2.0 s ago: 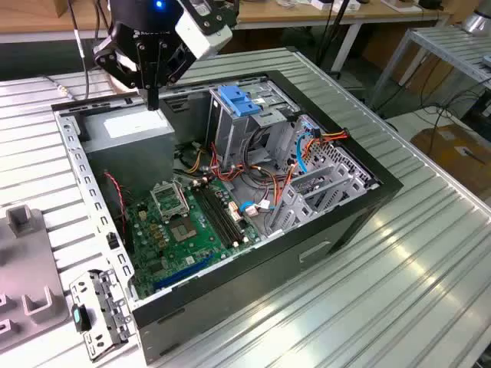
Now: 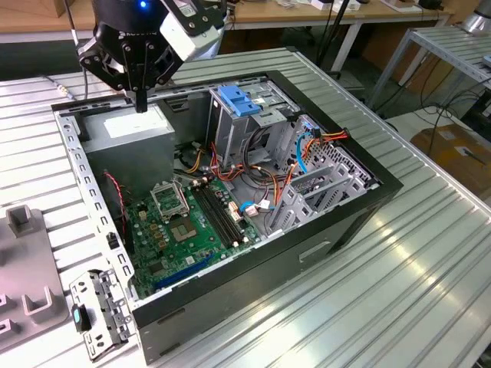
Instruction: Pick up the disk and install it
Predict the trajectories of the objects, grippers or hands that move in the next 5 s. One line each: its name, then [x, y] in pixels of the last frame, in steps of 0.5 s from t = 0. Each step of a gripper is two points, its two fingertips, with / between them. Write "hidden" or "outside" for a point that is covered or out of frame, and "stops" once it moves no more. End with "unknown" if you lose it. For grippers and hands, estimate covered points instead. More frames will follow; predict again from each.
gripper: [144, 112]/[144, 112] [140, 113]/[140, 113] [137, 114]/[137, 114] [133, 115]/[133, 115] [129, 116]/[129, 116] [124, 117]/[124, 117] [119, 118]/[119, 118] [114, 119]/[114, 119] [109, 120]/[109, 120] [105, 121]/[105, 121] [100, 122]/[100, 122]

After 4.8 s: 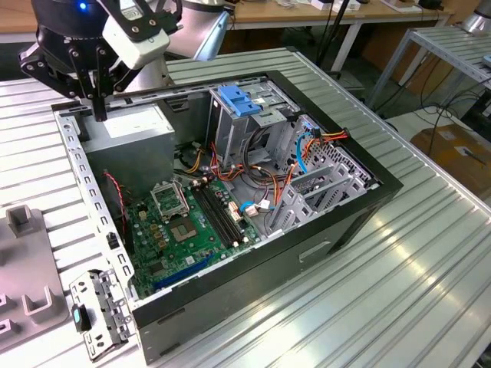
gripper: [103, 121]/[102, 122] [96, 123]/[96, 123] [91, 124]/[90, 124] [84, 126]/[84, 126] [79, 127]/[79, 127] [75, 128]/[75, 128] [71, 129]/[71, 129] [68, 130]/[67, 130] [65, 130]/[64, 131] [61, 131]/[61, 131] [58, 132]/[58, 132]

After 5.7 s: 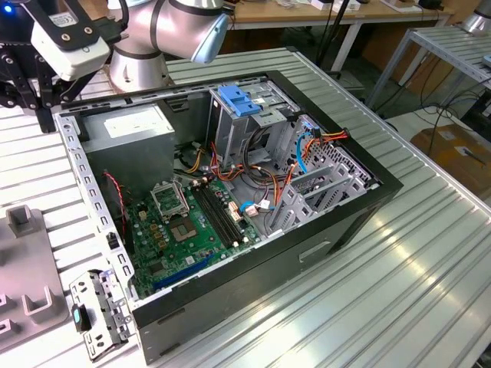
gripper: [53, 133]/[52, 133] [49, 134]/[49, 134] [45, 135]/[45, 135] [42, 136]/[42, 136] [38, 137]/[38, 137] [34, 138]/[34, 138] [29, 139]/[28, 139] [22, 141]/[22, 141] [17, 142]/[16, 142] [12, 143]/[11, 144] [7, 145]/[6, 145]

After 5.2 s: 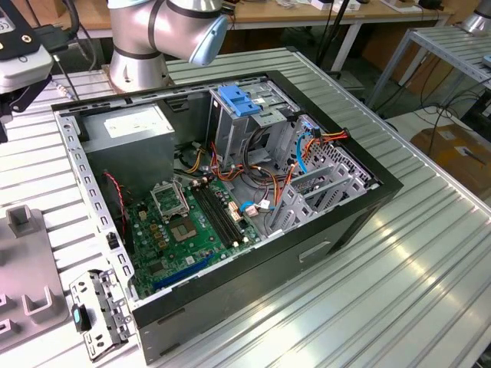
gripper: [5, 145]/[4, 145] outside outside outside outside outside outside outside outside outside outside

